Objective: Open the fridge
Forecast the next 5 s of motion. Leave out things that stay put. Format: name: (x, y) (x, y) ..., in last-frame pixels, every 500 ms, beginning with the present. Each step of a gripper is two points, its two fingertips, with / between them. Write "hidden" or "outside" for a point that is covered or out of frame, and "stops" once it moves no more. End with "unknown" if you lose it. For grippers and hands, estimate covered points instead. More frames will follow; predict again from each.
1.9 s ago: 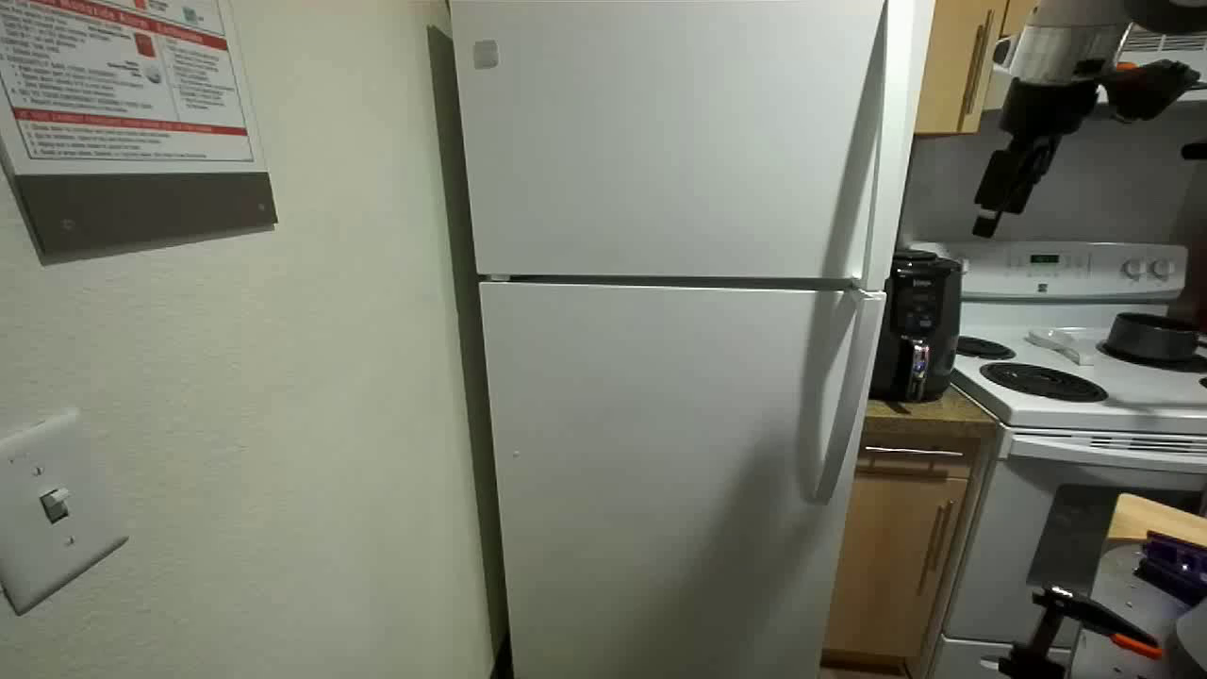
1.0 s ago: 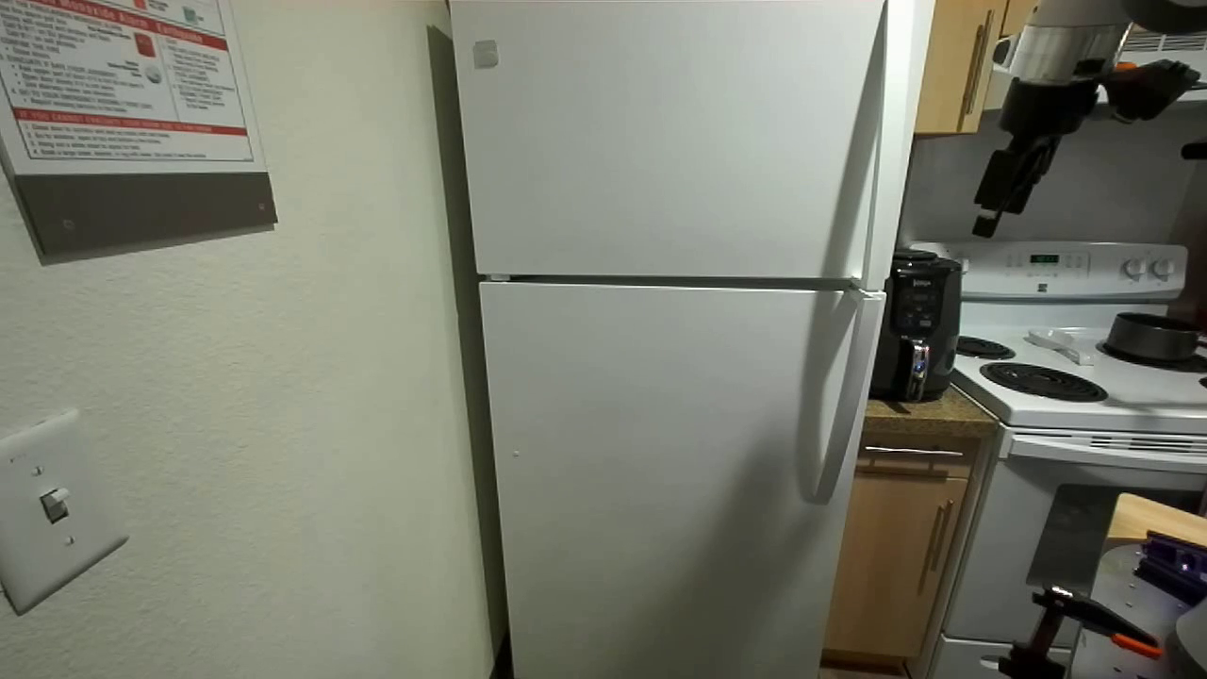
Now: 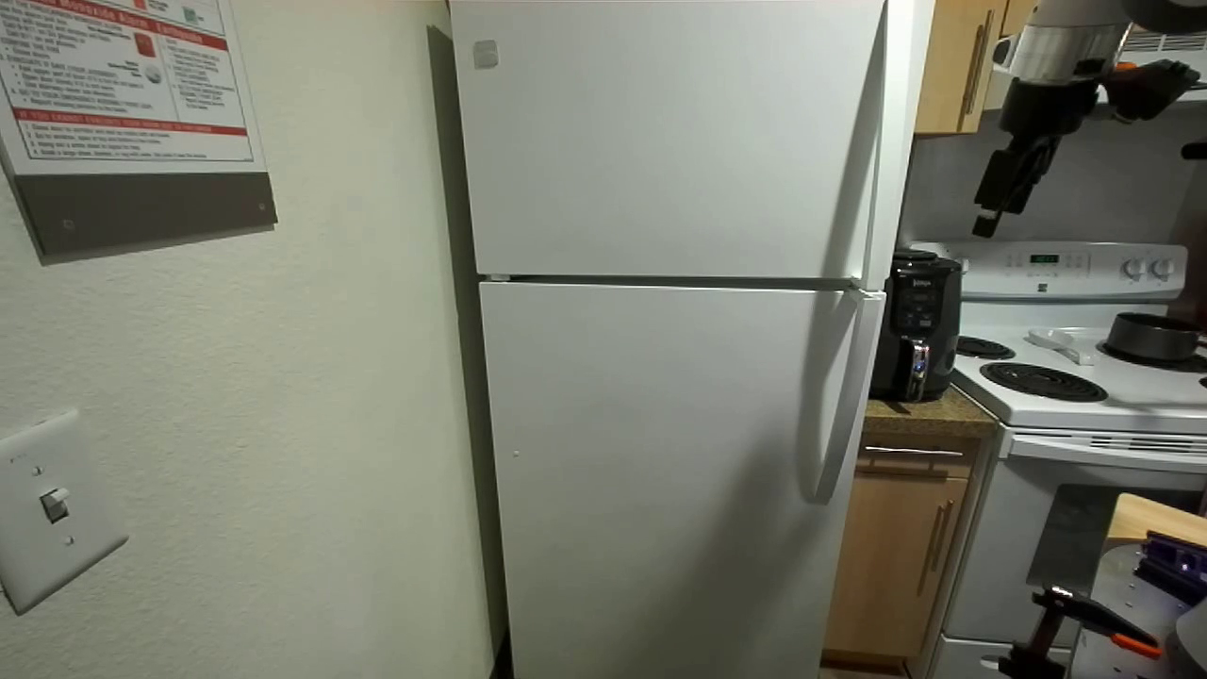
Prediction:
gripper: (1011, 212)/(982, 234) (1011, 212)/(982, 234) (1011, 212)/(982, 234) (1024, 235)/(996, 256) (1055, 276)/(1027, 301) (1048, 283)/(1024, 309) (1000, 309)/(979, 334) (972, 326)/(956, 352) (968, 324)/(953, 351) (943, 316)/(928, 342) (915, 318)/(898, 344)

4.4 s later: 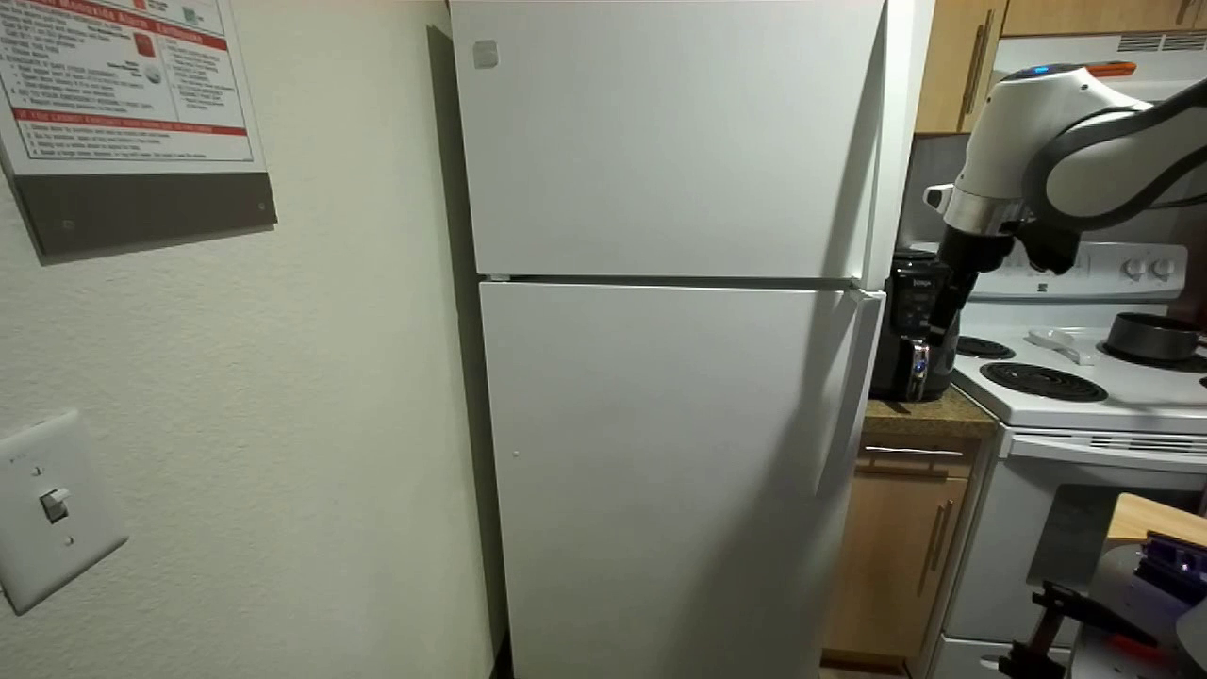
gripper: (948, 316)/(933, 343) (921, 318)/(904, 343) (893, 313)/(875, 338) (882, 304)/(866, 330) (882, 304)/(866, 331) (883, 308)/(866, 334) (891, 319)/(871, 344) (878, 314)/(859, 340) (875, 309)/(857, 337) (872, 295)/(859, 326) (871, 297)/(861, 319)

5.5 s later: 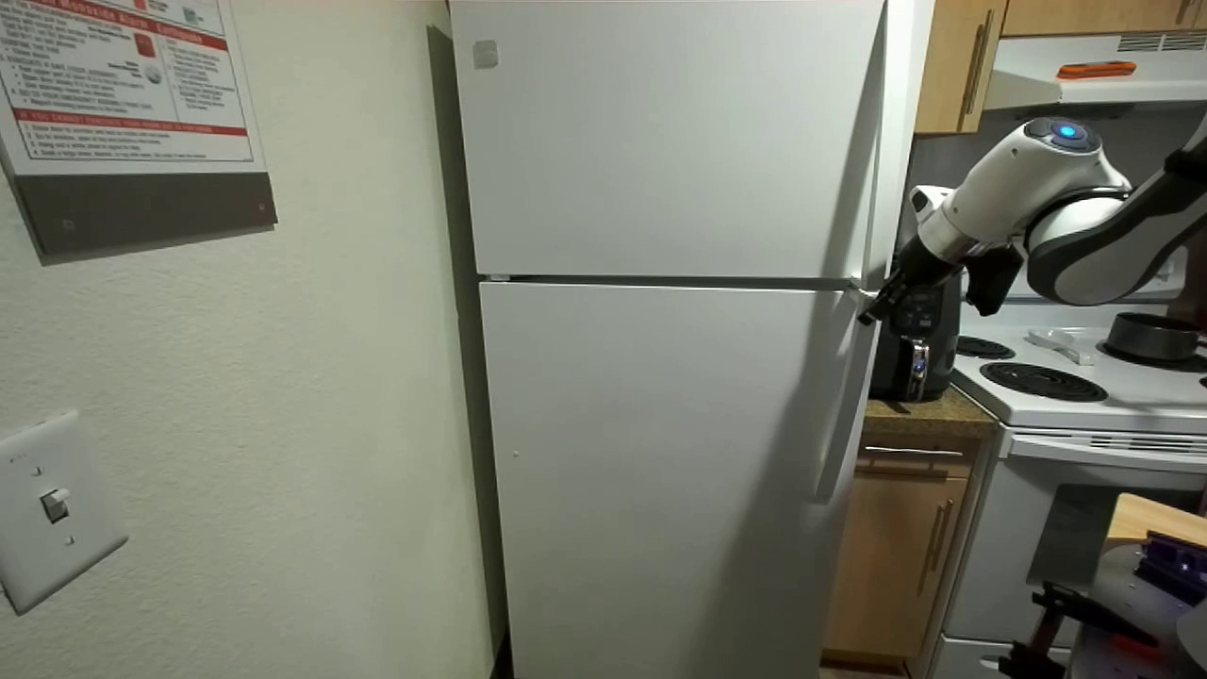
gripper: (873, 309)/(863, 322) (871, 319)/(862, 327) (878, 322)/(874, 324) (876, 312)/(875, 313) (889, 303)/(886, 306) (889, 303)/(886, 307) (897, 312)/(887, 327) (897, 312)/(878, 335) (908, 321)/(884, 348) (897, 318)/(872, 346) (897, 320)/(871, 349)

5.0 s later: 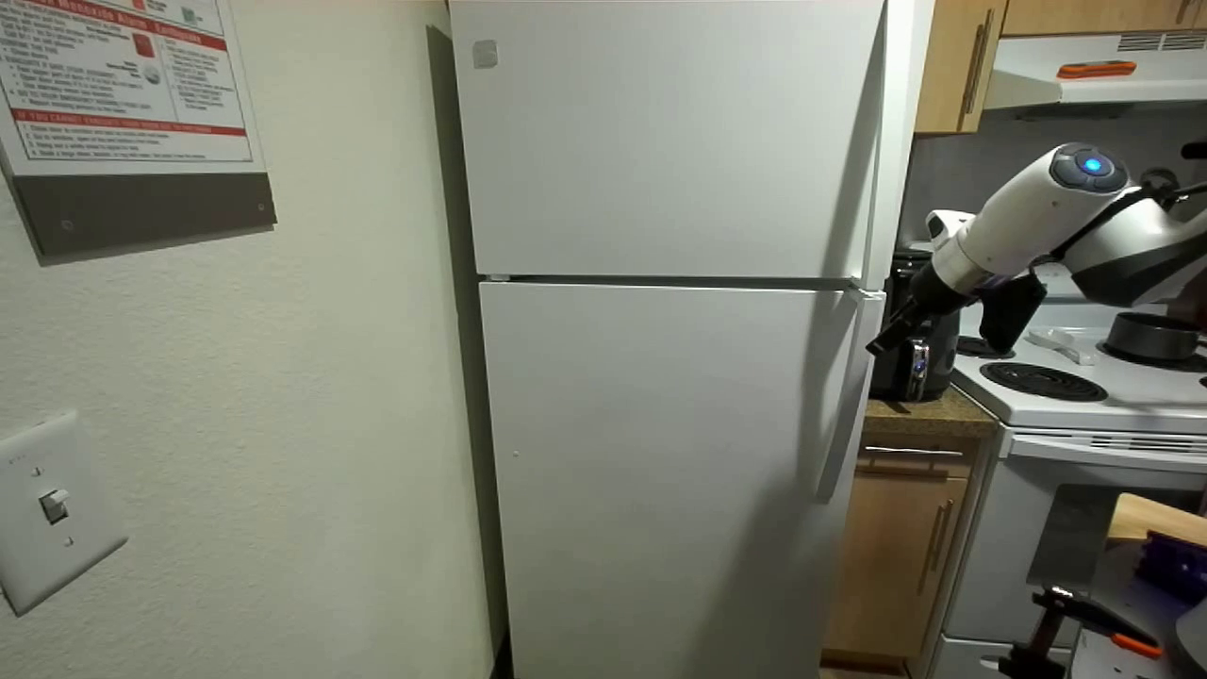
gripper: (897, 320)/(871, 349) (907, 324)/(878, 351) (886, 315)/(856, 340) (867, 312)/(835, 335) (857, 318)/(832, 336) (851, 324)/(838, 332) (853, 323)/(842, 329) (856, 338)/(845, 345) (855, 373)/(848, 382) (877, 387)/(877, 412) (908, 399)/(918, 431)

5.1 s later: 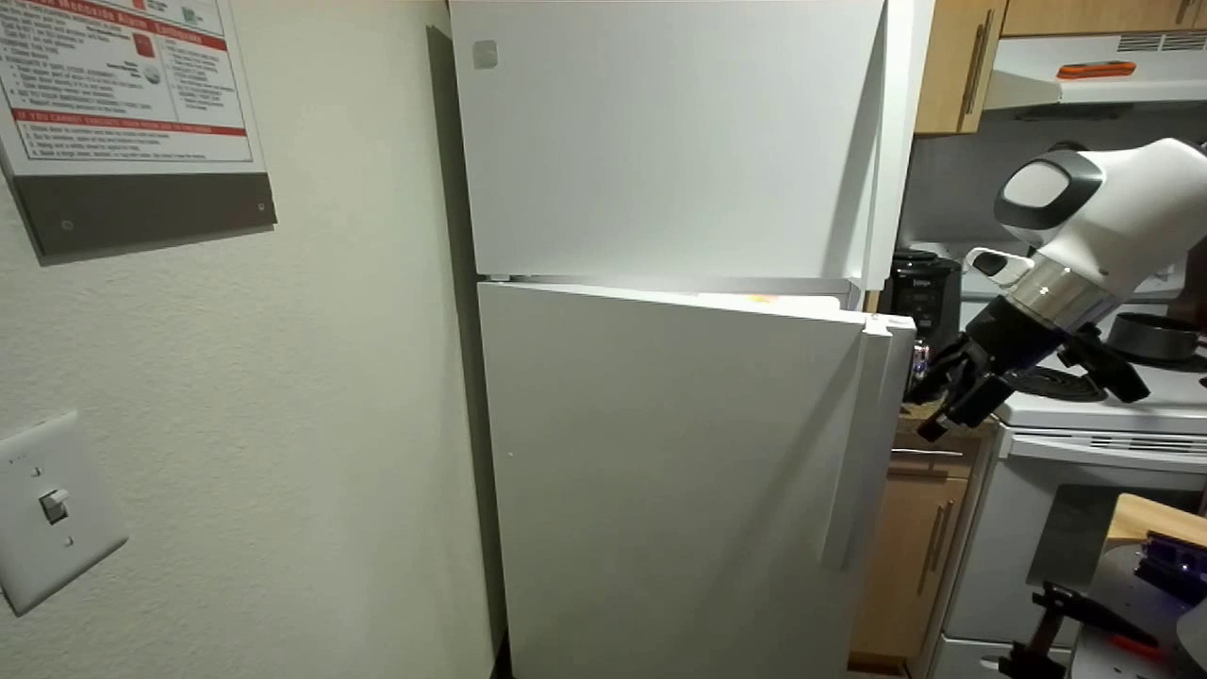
gripper: (912, 402)/(922, 434) (911, 364)/(911, 396) (918, 319)/(896, 350) (886, 326)/(860, 355) (859, 338)/(843, 354) (860, 345)/(850, 354) (870, 360)/(863, 367) (908, 434)/(912, 445) (917, 482)/(964, 522) (951, 542)/(1057, 605) (886, 453)/(929, 498)

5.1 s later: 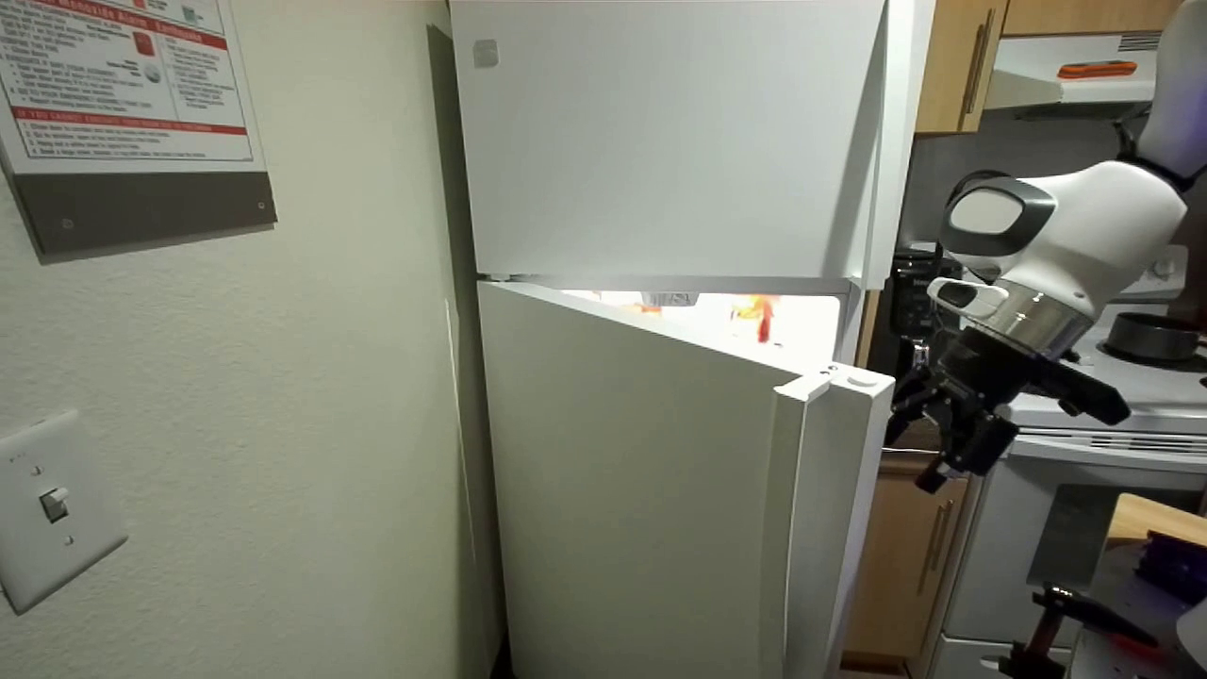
gripper: (883, 444)/(920, 487) (894, 383)/(903, 415) (896, 355)/(896, 379) (870, 342)/(864, 352) (848, 368)/(847, 370) (845, 388)/(843, 393) (851, 417)/(851, 438) (837, 399)/(849, 439) (830, 376)/(841, 414) (866, 383)/(858, 411) (871, 352)/(854, 366)

